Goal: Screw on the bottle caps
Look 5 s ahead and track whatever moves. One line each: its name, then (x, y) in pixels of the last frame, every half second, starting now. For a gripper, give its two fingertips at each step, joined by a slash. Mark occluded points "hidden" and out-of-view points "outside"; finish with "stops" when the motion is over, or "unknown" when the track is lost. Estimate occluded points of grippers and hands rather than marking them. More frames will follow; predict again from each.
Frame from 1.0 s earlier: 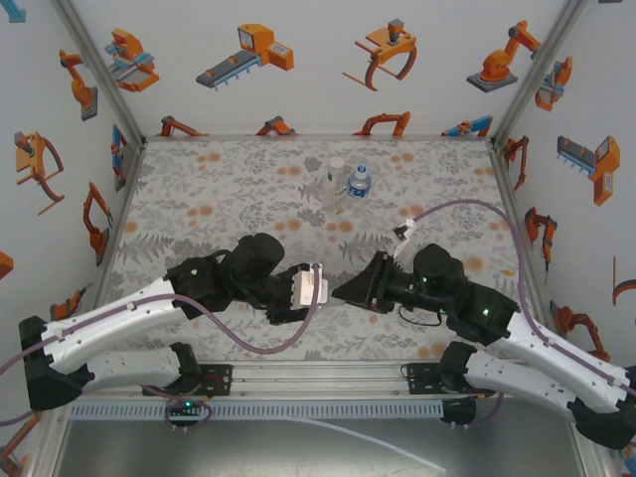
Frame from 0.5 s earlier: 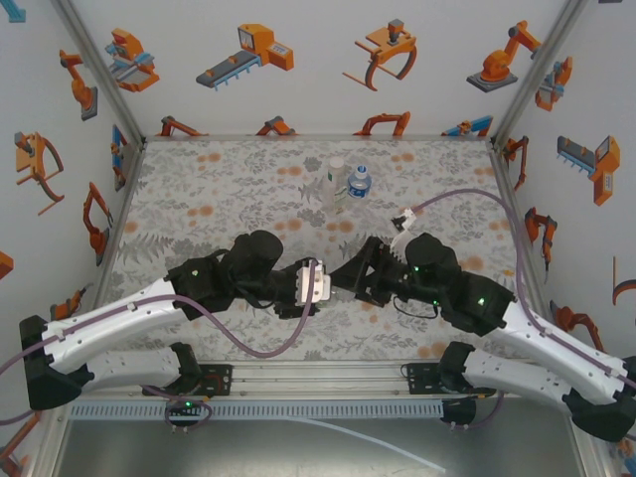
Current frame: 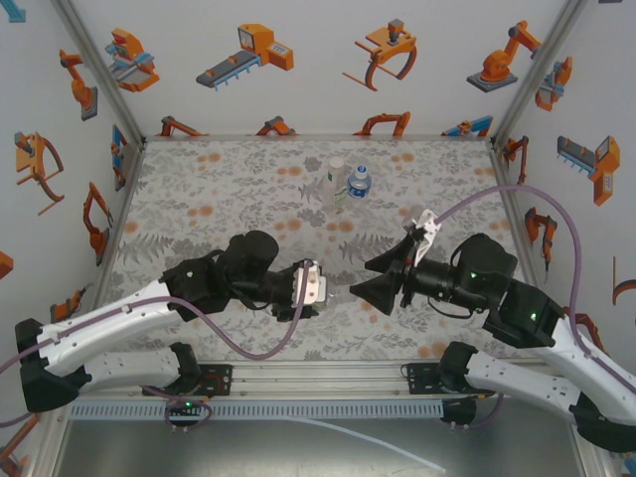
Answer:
clear bottle with green label: (324, 299) (327, 302) (327, 303) (325, 300) (322, 295) (324, 300) (324, 307) (324, 308) (322, 302) (323, 293) (324, 272)
robot's left gripper: (330, 288)/(328, 312) (330, 292)/(327, 316) (330, 293)/(327, 317) (328, 293)/(326, 316) (324, 285)/(324, 308) (329, 291)/(328, 315) (327, 296)/(325, 320) (327, 297)/(324, 321) (326, 292)/(325, 315) (324, 286)/(326, 309) (317, 263)/(326, 307)
robot's right gripper: (354, 269)/(365, 250) (347, 306)/(347, 280) (343, 306)/(342, 286) (341, 288)/(345, 276) (346, 265)/(352, 271) (357, 255)/(370, 244) (339, 304)/(339, 275) (336, 305)/(335, 285) (335, 278)/(339, 268) (341, 261)/(348, 267) (338, 254)/(346, 260)

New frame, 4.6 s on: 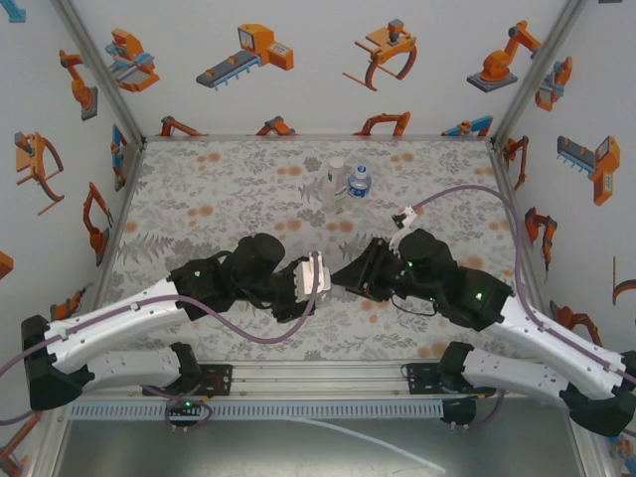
clear bottle with green label: (323, 291) (324, 267) (324, 242) (323, 224) (317, 214) (311, 204) stops
robot's left gripper: (324, 285)/(325, 308) (312, 260)/(322, 303) (285, 251)/(302, 291) (272, 259)/(290, 297) (264, 266)/(284, 302) (262, 266)/(283, 301) (260, 265)/(282, 299) (246, 248)/(276, 273) (212, 230)/(247, 240) (186, 234)/(221, 235) (184, 225)/(217, 224)
robot's right gripper: (341, 260)/(348, 266) (337, 251)/(345, 256) (346, 213)/(358, 216) (313, 183)/(325, 180) (301, 173)/(312, 170) (300, 170)/(311, 167) (297, 168)/(313, 163) (330, 154)/(359, 147) (404, 201)/(444, 197) (431, 238)/(466, 239) (429, 220)/(463, 224)

